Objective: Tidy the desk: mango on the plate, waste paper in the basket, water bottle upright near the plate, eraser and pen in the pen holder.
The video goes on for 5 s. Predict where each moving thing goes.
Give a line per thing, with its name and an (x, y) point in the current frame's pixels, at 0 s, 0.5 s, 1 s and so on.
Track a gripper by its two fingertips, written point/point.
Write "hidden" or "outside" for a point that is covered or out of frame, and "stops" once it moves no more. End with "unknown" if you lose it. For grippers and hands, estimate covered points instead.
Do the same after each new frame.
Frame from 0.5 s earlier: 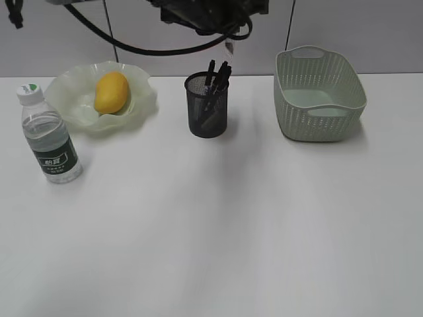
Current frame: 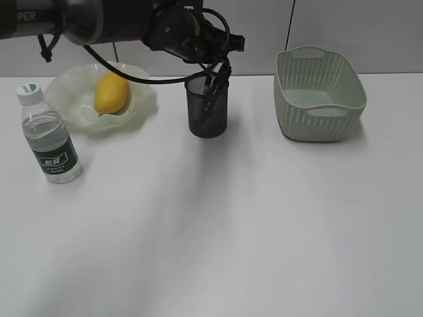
robot's left gripper: (213, 53)/(217, 53) (207, 78)/(213, 79) (184, 64)/(216, 65) (75, 23)/(112, 28) outside outside stops

